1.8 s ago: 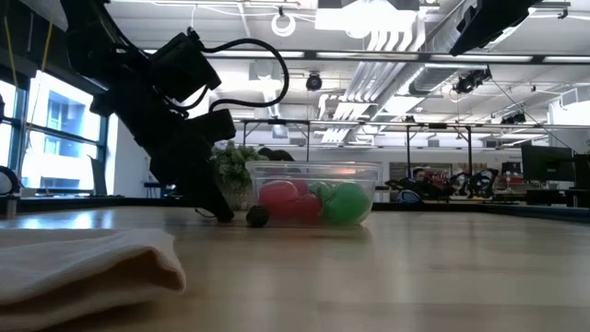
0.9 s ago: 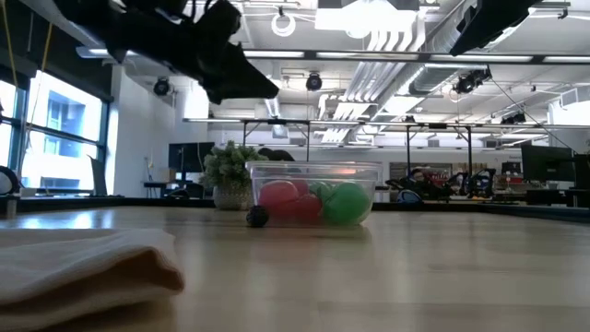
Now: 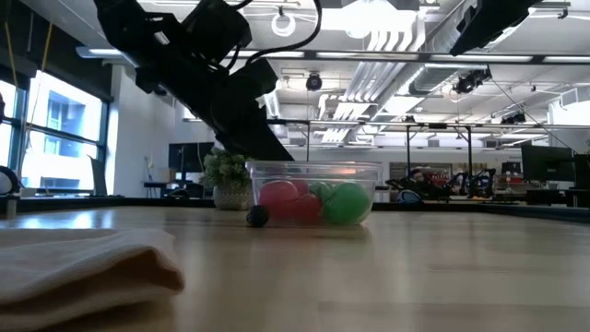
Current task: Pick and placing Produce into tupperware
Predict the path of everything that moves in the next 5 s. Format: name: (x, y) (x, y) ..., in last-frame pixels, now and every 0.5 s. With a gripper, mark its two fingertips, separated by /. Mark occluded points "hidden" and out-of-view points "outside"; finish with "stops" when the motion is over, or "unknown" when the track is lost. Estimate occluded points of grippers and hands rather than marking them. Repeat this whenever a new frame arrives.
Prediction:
robot's left gripper: (290, 166)/(292, 164) (287, 170)/(288, 169) (288, 168)/(291, 166) (280, 135)/(282, 132) (221, 155)/(222, 153) (226, 183)/(226, 181) (235, 206)/(235, 207) (243, 218)/(243, 219) (247, 221)/(247, 221) (256, 217)/(256, 219) (261, 227)/(262, 230)

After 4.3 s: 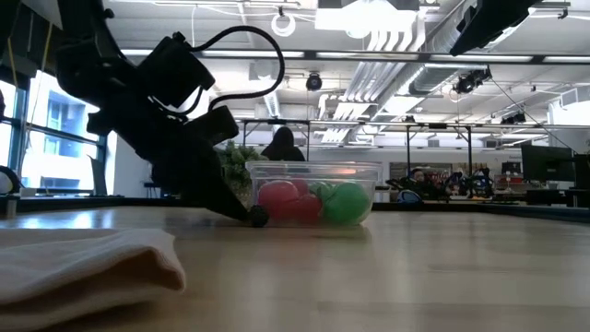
small dark fruit: hidden hidden hidden hidden hidden hidden (233, 215) (236, 172) (265, 132) (289, 143) (298, 165)
robot's left gripper: (248, 220)/(248, 221) (260, 228)/(261, 230) (260, 229)/(261, 231) (258, 232)/(258, 233) (257, 233)/(258, 233) (257, 233)/(258, 233) (238, 223)/(239, 223) (241, 180)/(242, 179) (268, 122)/(270, 120) (292, 146)/(294, 144) (292, 165)/(294, 164)

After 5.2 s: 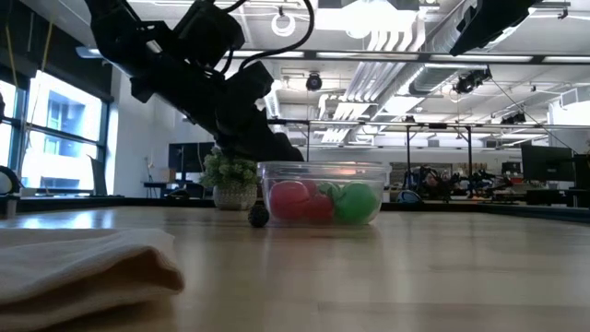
bumpy blackberry: (259, 217) (259, 217) (259, 217) (259, 217) (259, 217) (259, 217) (260, 217) (267, 217) (274, 217) stops
robot's left gripper: (292, 166)/(294, 164) (288, 171)/(292, 168) (290, 152)/(294, 149) (243, 131)/(246, 127) (209, 195)/(210, 197) (221, 225)/(223, 226) (222, 225)/(224, 226) (241, 220)/(244, 223) (247, 236)/(250, 239) (246, 236)/(251, 236) (251, 229)/(258, 225)

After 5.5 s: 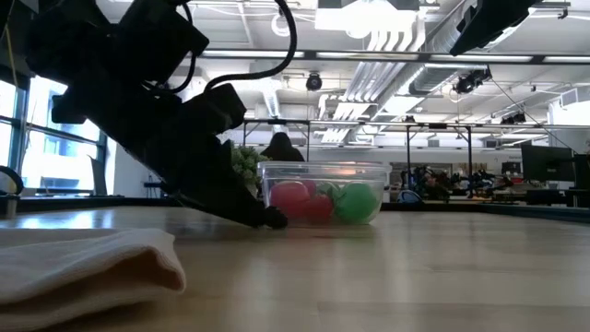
bumpy blackberry: (275, 218) (274, 218) (274, 218) (274, 218) (274, 218) (275, 218) (277, 219) (279, 213) (289, 184) (302, 142) (305, 135)
robot's left gripper: (258, 227)/(264, 225) (263, 224)/(268, 229) (270, 226)/(270, 232) (275, 225)/(271, 231) (276, 227)/(270, 233) (274, 229)/(270, 233) (273, 230)/(271, 232) (276, 222)/(273, 226) (287, 202)/(286, 204) (300, 127)/(301, 127) (299, 140)/(303, 138)

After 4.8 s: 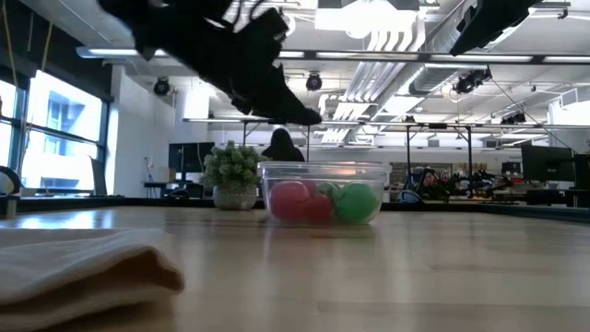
bumpy blackberry: (311, 117) (296, 161) (295, 170) (296, 179) hidden hidden hidden hidden hidden hidden hidden
robot's left gripper: (311, 121)/(314, 120) (290, 158)/(293, 156) (285, 169)/(288, 168) (285, 173)/(289, 173) (290, 149)/(294, 147) (281, 102)/(284, 97) (249, 60)/(251, 56) outside outside outside (133, 9)/(133, 9)

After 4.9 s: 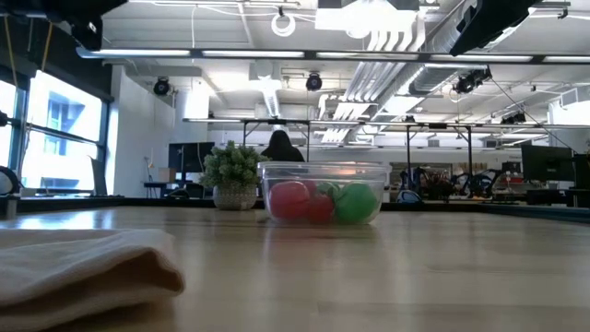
robot's left gripper: outside (145, 37)/(145, 37) (147, 67)/(147, 67) stops
robot's right gripper: (454, 52)/(453, 54) (454, 52)/(453, 54) (454, 52)/(453, 54) (454, 52)/(453, 54) (454, 54)/(451, 55) (451, 50)/(449, 51) (424, 21)/(423, 23) outside outside (476, 25)/(473, 29) (463, 86)/(460, 88)

